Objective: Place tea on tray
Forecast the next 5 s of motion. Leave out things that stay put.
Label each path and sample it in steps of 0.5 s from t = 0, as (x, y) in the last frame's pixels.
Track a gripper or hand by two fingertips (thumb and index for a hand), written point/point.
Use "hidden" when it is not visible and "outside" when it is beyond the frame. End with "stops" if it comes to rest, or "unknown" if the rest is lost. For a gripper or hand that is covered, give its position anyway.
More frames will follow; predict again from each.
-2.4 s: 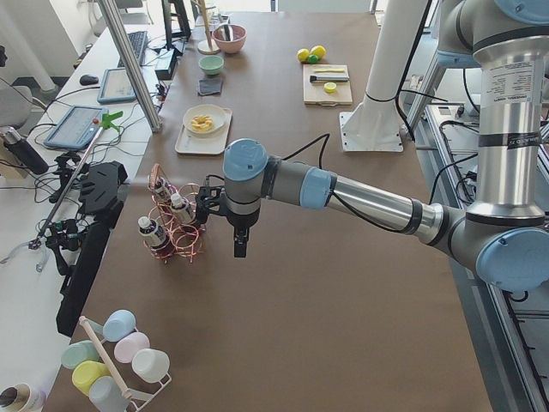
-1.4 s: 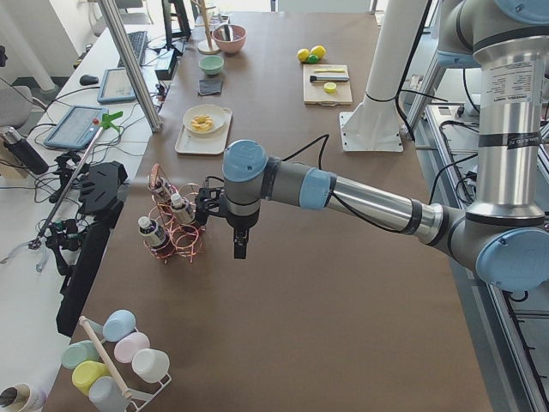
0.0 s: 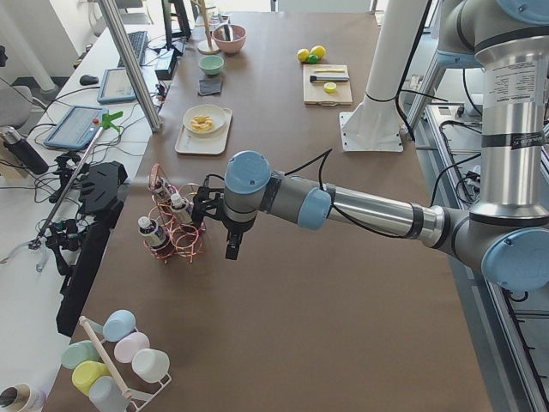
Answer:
robot's left gripper: (233, 256)/(238, 226) (214, 231)/(223, 203) (206, 207)/(213, 181) (187, 201)/(193, 177) (179, 201)/(185, 181) (173, 203)/(181, 183) (171, 207)/(178, 189) (174, 209)/(181, 192) stops

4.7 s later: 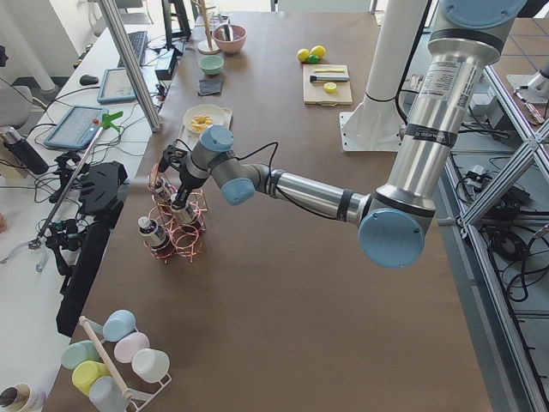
tea bottle with white cap: (186, 214) (186, 214) (186, 214) (186, 214) (186, 214) (186, 212) (186, 206) (186, 199) (186, 191) (193, 180) (211, 164)
long reacher tool with green end: (71, 184) (71, 183) (70, 183) hidden hidden hidden hidden hidden (4, 244) (9, 246) (11, 250)
human hand: (3, 217)/(6, 226) (19, 215)/(24, 225) (35, 212)/(43, 223) outside outside outside outside outside outside (2, 265)/(5, 269) (2, 265)/(8, 269)
robot's left gripper: (176, 205)/(180, 194) (175, 205)/(180, 195) (174, 205)/(179, 195) (172, 204)/(176, 196) (173, 204)/(176, 197) (173, 202)/(176, 194) (171, 196)/(175, 189) (170, 189)/(174, 182) (171, 174)/(175, 167) (180, 160)/(184, 153) (202, 145)/(204, 137)

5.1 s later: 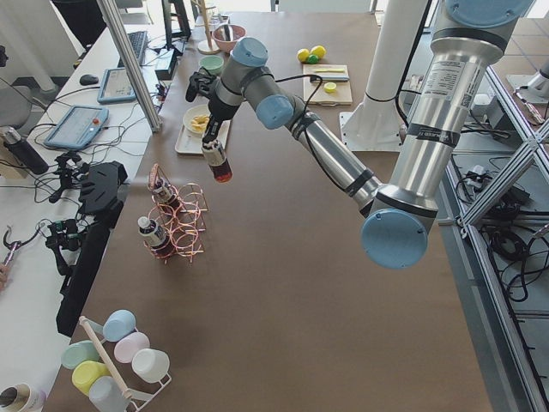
tea bottle with white cap: (216, 160) (248, 140) (267, 125) (269, 120) stops
robot's left gripper: (210, 140)/(212, 132) (241, 122)/(242, 116) (268, 105)/(268, 100) (269, 96)/(269, 91) (266, 95)/(265, 91) (265, 98)/(265, 93) (266, 99)/(266, 94) (267, 101)/(267, 96) (268, 101)/(268, 90) (268, 97)/(270, 84) (252, 114)/(258, 102)

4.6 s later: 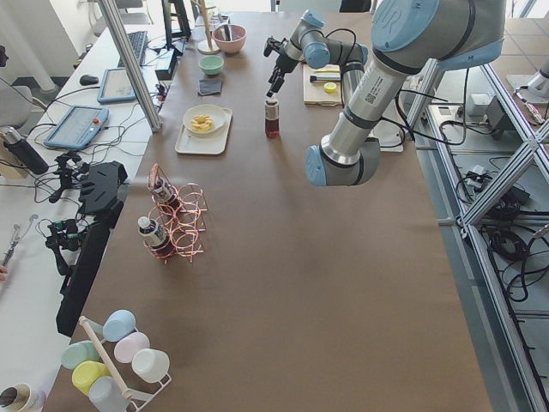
robot's left gripper: (267, 99)/(269, 86) (246, 120)/(253, 108) (214, 163)/(228, 151) (197, 225)/(216, 209) (202, 256)/(221, 237) (209, 264)/(228, 243) stops
robot's right gripper: (274, 6)/outside (273, 5)/outside (263, 6)/outside (250, 19)/(253, 15) (252, 44)/(258, 41) (277, 71)/(281, 62) (282, 85)/(285, 74) (270, 93)/(273, 82) (266, 96)/(268, 84) (267, 100)/(268, 89) (267, 101)/(268, 91)

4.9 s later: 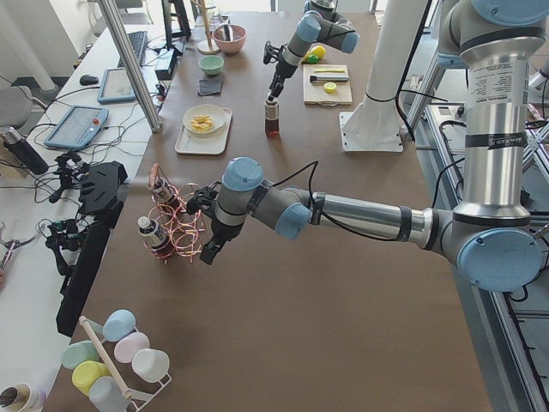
tea bottle with white cap: (272, 118) (272, 118) (272, 118) (272, 118) (271, 117) (268, 113) (253, 103) (231, 100) (207, 109) (200, 117) (201, 122)
human hand: (1, 270)/(3, 276) (7, 261)/(11, 268) stops
robot's left gripper: (208, 262)/(226, 241) (208, 261)/(226, 240) (207, 260)/(226, 240) (206, 259)/(225, 238) (206, 258)/(224, 238) (206, 258)/(224, 237) (205, 257)/(224, 237) (205, 258)/(224, 237) (205, 258)/(224, 237) (201, 253)/(220, 232) (199, 249)/(217, 229)
robot's right gripper: (268, 101)/(268, 91) (266, 101)/(267, 92) (265, 101)/(266, 91) (265, 102)/(266, 92) (264, 100)/(265, 95) (263, 97)/(263, 92) (249, 84)/(250, 80) (223, 76)/(225, 72) (195, 88)/(199, 84) (187, 98)/(191, 95) (190, 103)/(193, 99)

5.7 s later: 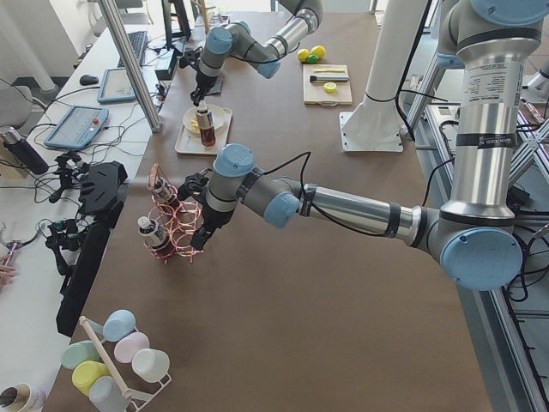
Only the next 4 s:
human hand: (9, 257)/(15, 270) (7, 258)/(15, 269) (6, 259)/(13, 269) (4, 260)/(11, 269) (3, 262)/(8, 269) (1, 264)/(4, 269) (1, 264)/(6, 270) outside outside
robot's left gripper: (198, 249)/(217, 228) (198, 249)/(217, 228) (198, 248)/(217, 228) (198, 249)/(217, 228) (200, 246)/(218, 225) (210, 249)/(225, 226) (221, 273)/(231, 245) (237, 312)/(245, 282) (241, 317)/(249, 287)
robot's right gripper: (194, 106)/(198, 102) (195, 107)/(198, 103) (195, 108)/(199, 103) (193, 110)/(202, 99) (197, 92)/(206, 78) (224, 67)/(230, 54) (241, 40)/(243, 29) (263, 18)/(262, 8) (276, 5)/outside

